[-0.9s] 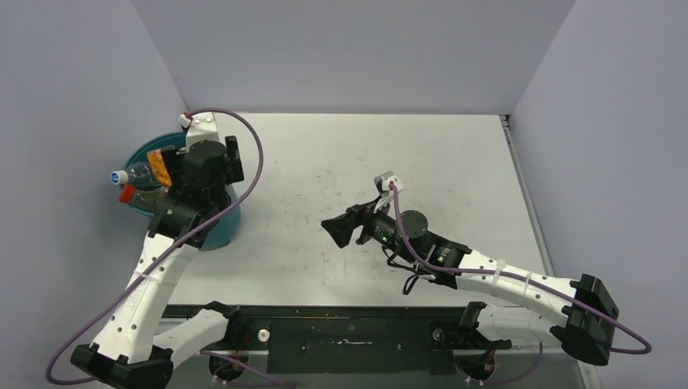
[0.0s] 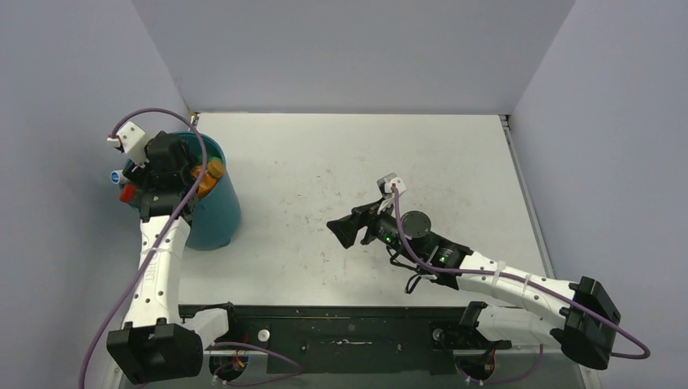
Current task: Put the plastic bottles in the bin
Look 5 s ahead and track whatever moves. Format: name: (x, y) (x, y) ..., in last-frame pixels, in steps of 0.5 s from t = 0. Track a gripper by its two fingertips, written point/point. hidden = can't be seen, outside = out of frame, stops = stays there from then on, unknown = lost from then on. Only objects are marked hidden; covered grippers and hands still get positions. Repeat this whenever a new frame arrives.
clear bottle with blue cap: (142, 173) (142, 173) (142, 173) (142, 173) (142, 173) (138, 172) (136, 172) (143, 171) (155, 169) (153, 172) (151, 175)
clear bottle with red cap: (149, 200) (149, 200) (149, 200) (149, 200) (149, 200) (145, 199) (142, 199) (155, 197) (173, 194) (170, 195) (166, 196)
orange juice bottle: (204, 179) (196, 181) (188, 183) (187, 183) (186, 183) (182, 184) (178, 186) hidden (220, 160) (215, 159) (206, 158)
robot's left gripper: (156, 175)/(174, 156) (151, 165)/(178, 137) (212, 148)/(255, 139) (218, 160)/(262, 159) (193, 171)/(233, 163) (186, 173)/(210, 164) (187, 170)/(207, 162) (199, 167)/(218, 159) (222, 161)/(236, 155) (236, 166)/(240, 164) (213, 159)/(239, 149)
robot's right gripper: (329, 222)/(352, 209) (334, 223)/(356, 210) (336, 225)/(360, 213) (347, 219)/(373, 208) (346, 219)/(371, 208) (346, 219)/(371, 208) (348, 221)/(373, 210) stops

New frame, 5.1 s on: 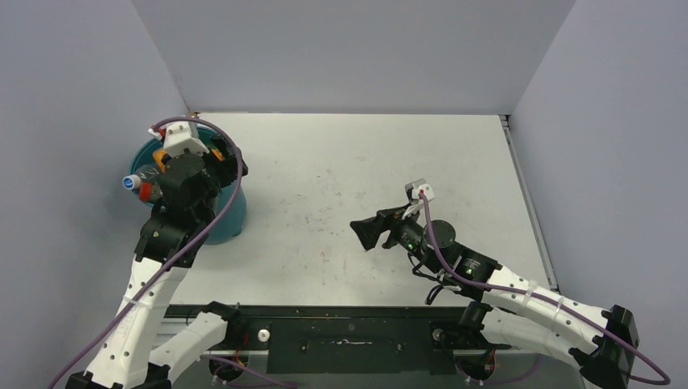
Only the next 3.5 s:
orange-labelled bottle: (168, 164) hidden hidden hidden (153, 151) stops
orange juice bottle: (204, 158) (207, 161) (206, 164) (194, 168) (185, 171) stops
robot's left gripper: (208, 159)/(236, 149) (181, 168)/(216, 152) (170, 177)/(196, 160) (220, 149)/(244, 141) (208, 156)/(231, 146) (243, 152)/(278, 150) (283, 180)/(317, 186) (277, 188)/(312, 184)
robot's right gripper: (352, 222)/(377, 211) (352, 223)/(377, 212) (352, 224)/(378, 212) (353, 223)/(378, 212) (354, 224)/(379, 212) (356, 223)/(381, 212) (382, 214)/(410, 210) (406, 207)/(435, 216)

